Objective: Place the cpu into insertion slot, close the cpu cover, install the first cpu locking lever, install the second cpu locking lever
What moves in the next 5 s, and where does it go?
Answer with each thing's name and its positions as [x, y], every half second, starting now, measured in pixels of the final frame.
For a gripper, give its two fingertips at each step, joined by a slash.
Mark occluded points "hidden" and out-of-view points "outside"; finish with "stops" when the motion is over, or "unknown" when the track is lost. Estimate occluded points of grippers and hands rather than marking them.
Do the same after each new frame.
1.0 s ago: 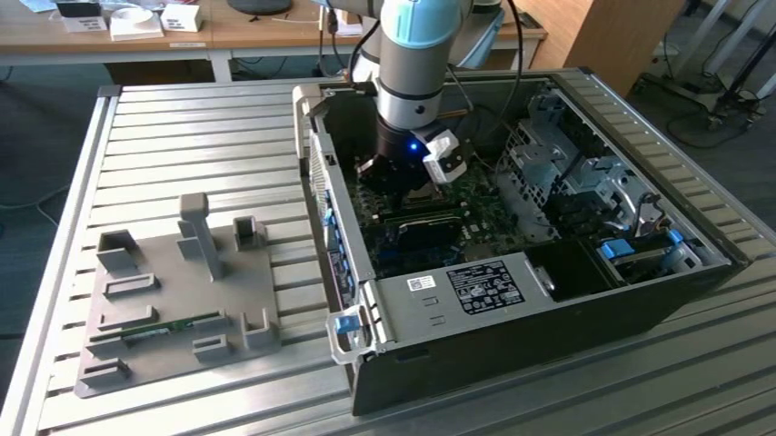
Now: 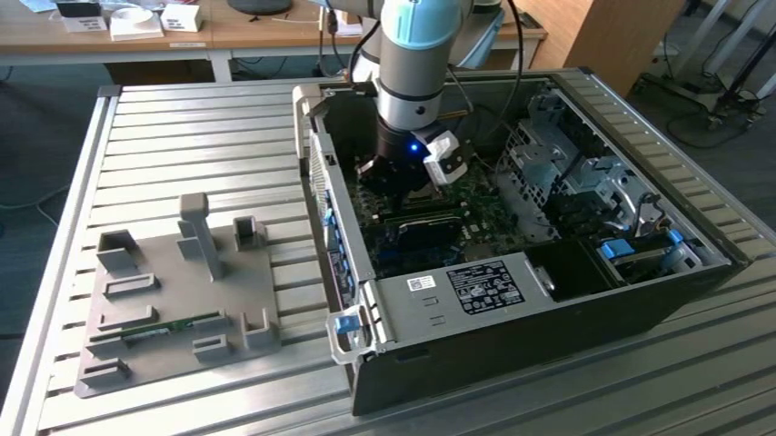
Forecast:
gripper: [398, 207]/[398, 207] [398, 207]/[398, 207] [398, 205]/[398, 205] [399, 201]/[399, 201] [400, 196]/[399, 196] [401, 192]/[400, 192] [401, 191]/[400, 192] [401, 191]/[400, 191] [403, 191]/[402, 191] [406, 189]/[406, 189] [412, 187]/[411, 187]

